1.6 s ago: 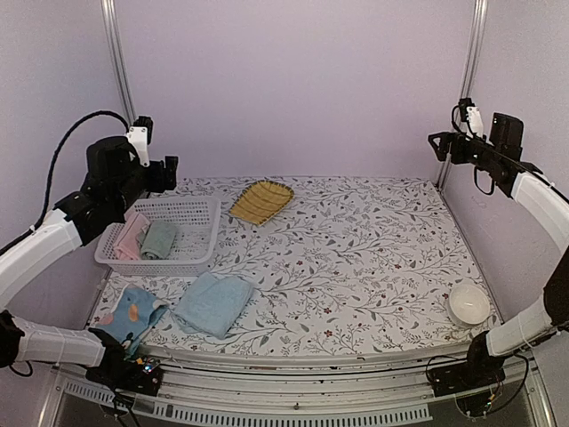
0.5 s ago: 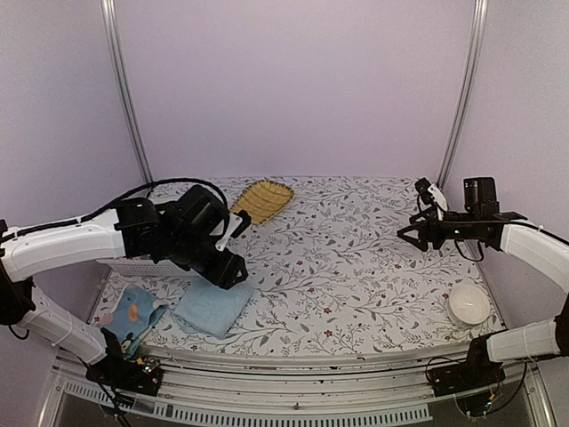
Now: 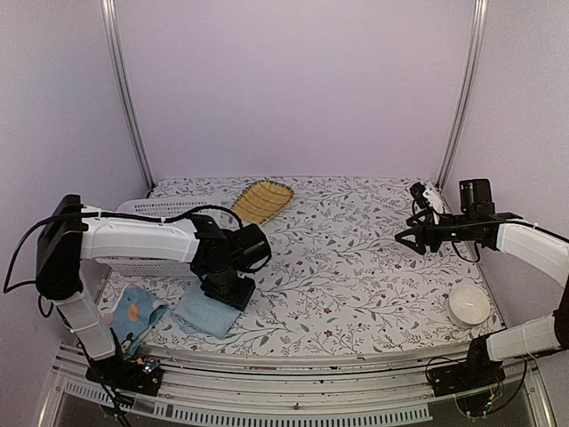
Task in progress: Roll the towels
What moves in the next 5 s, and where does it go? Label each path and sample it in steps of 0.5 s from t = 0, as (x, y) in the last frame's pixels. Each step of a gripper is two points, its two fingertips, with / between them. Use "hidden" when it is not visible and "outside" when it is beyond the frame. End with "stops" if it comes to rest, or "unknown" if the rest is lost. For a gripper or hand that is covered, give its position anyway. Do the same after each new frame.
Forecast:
light blue towel: (213, 304) (262, 276) (307, 253) (281, 306) (282, 312) (282, 312) (309, 297) (318, 276) (315, 274) stops
robot's left gripper: (226, 299)/(245, 306) (232, 293)/(238, 295) (299, 230)/(299, 230) (257, 280)/(271, 281) (280, 280)/(293, 285) (287, 276)/(301, 282) (316, 263)/(316, 264) (286, 226)/(290, 227) (267, 263)/(280, 266) (269, 272)/(284, 274) (269, 269)/(284, 271)
robot's right gripper: (397, 237)/(407, 222) (397, 239)/(407, 223) (396, 242)/(406, 226) (395, 243)/(405, 228) (368, 234)/(372, 227) (363, 250)/(368, 246) (375, 242)/(380, 239) (391, 221)/(397, 216) (371, 235)/(376, 225) (352, 246)/(360, 242) (352, 254)/(353, 254)

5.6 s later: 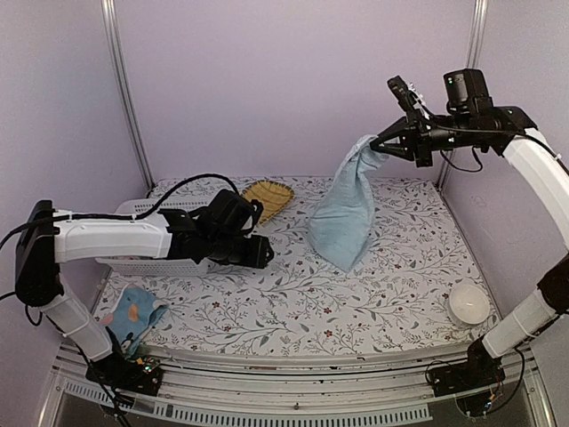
light blue towel: (345, 211) (332, 283) (322, 308) (322, 306) (332, 286) (348, 259) (358, 267) (358, 269) (358, 269) (358, 270) (356, 264)
robot's left gripper: (256, 254)/(272, 255) (233, 234)/(250, 234) (256, 282)/(269, 285) (261, 333)/(275, 340) (265, 302)/(265, 302) (257, 277)/(257, 277) (253, 284)/(254, 285) (258, 287)/(259, 287) (261, 292)/(262, 293) stops
robot's right gripper: (367, 149)/(367, 148) (303, 297)/(295, 285) (342, 220)/(347, 214) (340, 246)/(348, 241) (370, 196)/(371, 196) (406, 248)/(412, 244) (400, 221)/(405, 217) (377, 212)/(384, 209) (358, 218)/(366, 214) (359, 216)/(367, 212) (361, 214)/(361, 214)

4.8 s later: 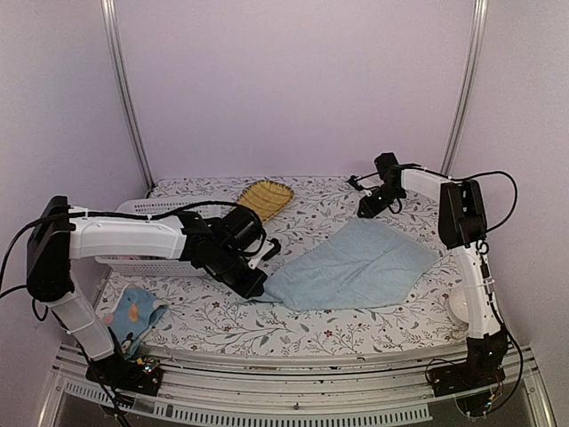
light blue towel: (358, 270) (352, 251) (343, 262) (335, 274) (332, 277) (333, 277) (362, 237) (360, 250) (344, 285) (339, 280) (336, 282)
robot's left gripper: (261, 294)/(262, 294) (259, 256)/(259, 256) (255, 208)/(256, 208) (262, 298)/(269, 307) (247, 323)/(255, 337) (260, 335)/(265, 346) (259, 287)/(259, 287) (235, 195)/(235, 195) (217, 231)/(217, 231) (239, 227)/(247, 230) (245, 239)/(252, 243)
robot's right gripper: (359, 215)/(363, 213) (382, 178)/(382, 177) (419, 140)/(420, 140) (425, 215)/(426, 214) (426, 214)/(426, 214) (425, 214)/(425, 214) (437, 185)/(438, 185) (463, 138)/(464, 137) (464, 189)/(465, 188) (423, 206)/(426, 205) (429, 206)/(436, 204)

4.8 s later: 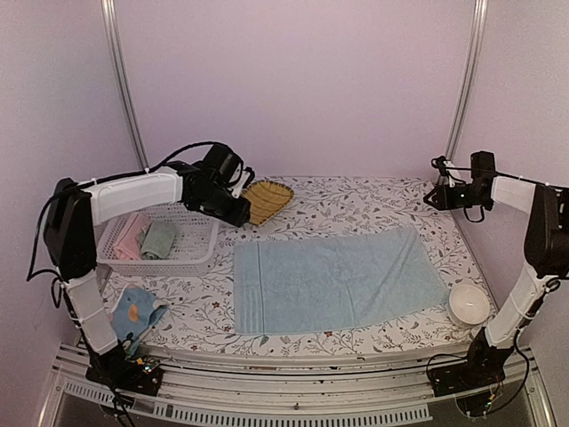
robot's left gripper: (237, 216)/(250, 220) (246, 266)/(250, 268) (256, 257)/(256, 257) (243, 251)/(243, 251) (251, 247)/(255, 249) (246, 309)/(246, 309) (249, 332)/(249, 332) (253, 336)/(255, 339) (245, 284)/(264, 289) (256, 279)/(275, 282) (259, 280)/(277, 282)
robot's right gripper: (425, 199)/(433, 198) (430, 240)/(435, 237) (426, 241)/(431, 238) (424, 255)/(429, 252) (418, 262)/(423, 259) (425, 283)/(429, 279) (432, 284)/(435, 280) (438, 273)/(441, 266) (421, 222)/(426, 219) (409, 225)/(415, 224) (403, 226)/(409, 225)

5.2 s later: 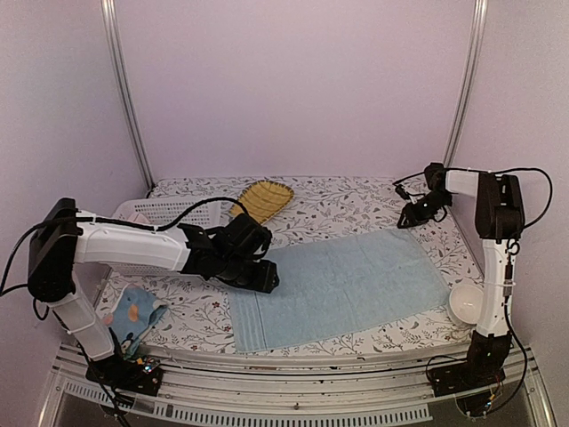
light blue towel: (333, 286) (333, 286) (333, 286) (336, 284) (346, 277) (349, 276) (349, 276) (348, 272) (345, 261) (342, 250) (340, 245)
robot's left gripper: (259, 280)/(277, 282) (259, 281)/(276, 284) (256, 284)/(274, 287) (253, 280)/(272, 282) (256, 243)/(271, 242) (241, 240)/(256, 238) (250, 241)/(259, 239) (257, 239)/(257, 239) (247, 210)/(247, 210) (241, 205)/(241, 205) (238, 206)/(238, 206)
robot's right gripper: (399, 226)/(405, 224) (400, 225)/(405, 224) (404, 227)/(409, 226) (412, 223)/(413, 223) (423, 218)/(423, 217) (421, 219)/(421, 219) (420, 221)/(421, 221) (420, 221)/(420, 221) (421, 203)/(421, 203) (420, 194)/(421, 194) (421, 185)/(422, 185)

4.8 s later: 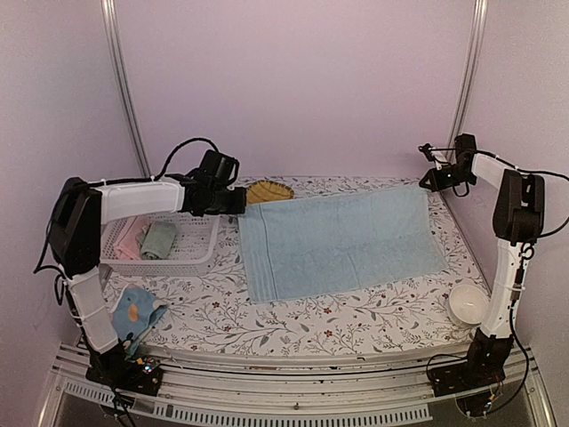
light blue towel: (340, 242) (340, 250) (340, 258) (340, 262) (341, 265) (343, 267) (344, 269) (344, 271) (344, 274) (341, 281) (340, 282)
robot's left gripper: (239, 203)/(239, 203) (237, 212)/(238, 212) (251, 223)/(251, 223) (253, 245)/(253, 245) (251, 258)/(251, 258) (250, 266)/(250, 266) (252, 277)/(252, 277) (253, 287)/(253, 287) (255, 297)/(255, 297) (245, 297)/(251, 304) (268, 288)/(269, 289)
robot's right gripper: (423, 183)/(423, 183) (424, 204)/(424, 204) (433, 214)/(434, 213) (440, 222)/(441, 222) (441, 234)/(442, 234) (443, 242)/(444, 242) (445, 247)/(446, 246) (446, 257)/(447, 257) (446, 260)/(447, 260) (451, 258)/(458, 254) (436, 238)/(441, 236)

